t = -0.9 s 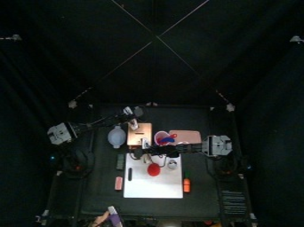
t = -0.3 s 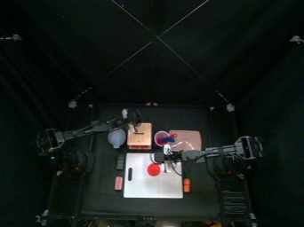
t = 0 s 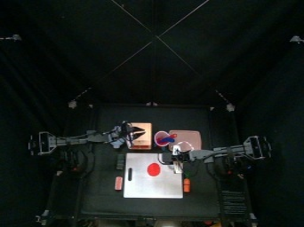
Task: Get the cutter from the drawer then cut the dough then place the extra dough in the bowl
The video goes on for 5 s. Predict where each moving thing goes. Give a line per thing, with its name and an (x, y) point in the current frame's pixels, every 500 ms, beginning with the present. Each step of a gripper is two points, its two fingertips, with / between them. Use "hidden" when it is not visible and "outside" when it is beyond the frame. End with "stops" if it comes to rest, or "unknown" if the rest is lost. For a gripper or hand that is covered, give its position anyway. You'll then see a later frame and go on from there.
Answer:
round metal dough cutter: (172, 164) (172, 164) (172, 164) (165, 166) (157, 167) (154, 168) stops
left gripper: (145, 133)/(145, 130) (142, 150)/(142, 146) (141, 152)/(141, 151) (139, 153)/(139, 151) (136, 153)/(136, 152) (136, 154)/(136, 152) (136, 154)/(136, 152) (140, 160)/(140, 156) (145, 166)/(145, 160) (148, 170)/(148, 162) (150, 173)/(151, 164)
right gripper: (171, 156)/(172, 164) (171, 158)/(172, 168) (172, 162)/(173, 166) (165, 164)/(165, 167) (157, 165)/(157, 168) (154, 166)/(155, 169) (154, 166)/(154, 170) (154, 165)/(155, 171) (155, 163)/(157, 172) stops

